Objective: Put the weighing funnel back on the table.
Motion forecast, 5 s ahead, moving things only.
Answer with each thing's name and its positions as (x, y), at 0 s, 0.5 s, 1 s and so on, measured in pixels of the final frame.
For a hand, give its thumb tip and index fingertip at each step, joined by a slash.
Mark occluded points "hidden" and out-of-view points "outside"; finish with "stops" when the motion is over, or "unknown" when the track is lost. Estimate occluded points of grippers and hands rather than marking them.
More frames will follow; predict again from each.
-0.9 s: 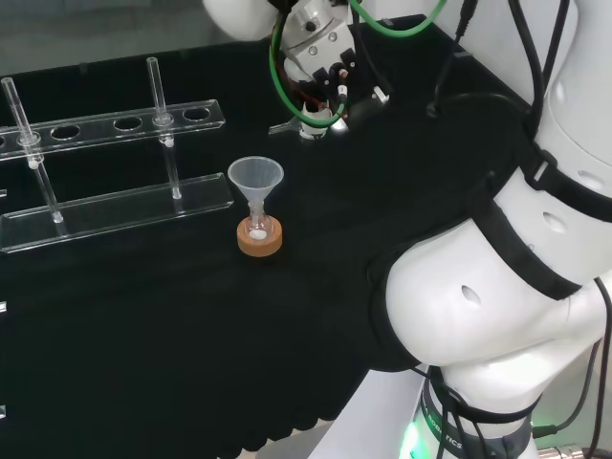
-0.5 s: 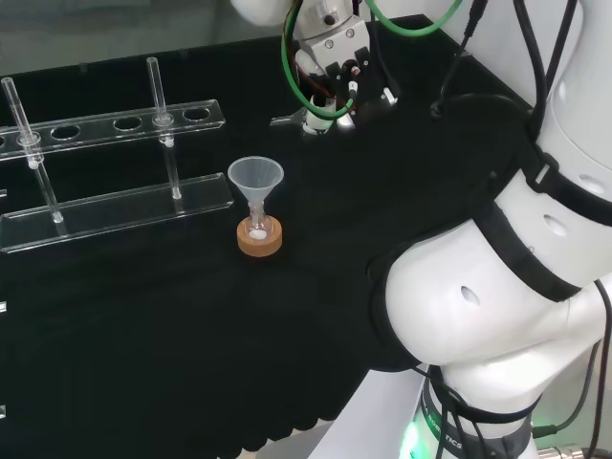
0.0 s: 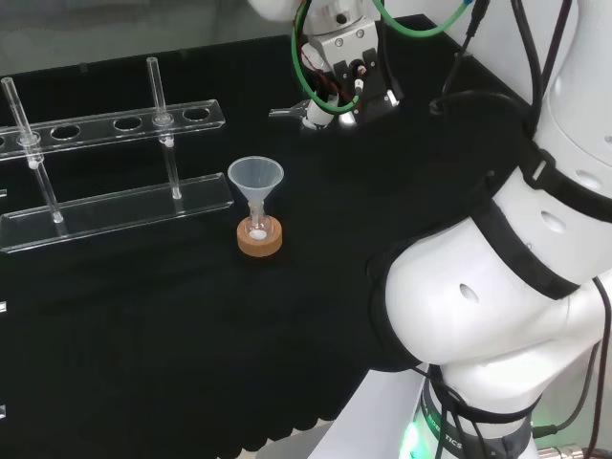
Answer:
glass weighing funnel: (302, 113) (303, 118) (302, 124) (298, 135) (294, 149) (289, 161) (285, 168) stops
robot hand: (312, 122)/(343, 120) (312, 127)/(342, 123) (310, 132)/(339, 128) (306, 143)/(334, 136) (302, 157)/(329, 150) (298, 168)/(324, 161) (294, 174)/(319, 167) (292, 176)/(317, 168) (290, 178)/(314, 169) (290, 178)/(314, 170) (293, 174)/(318, 168)

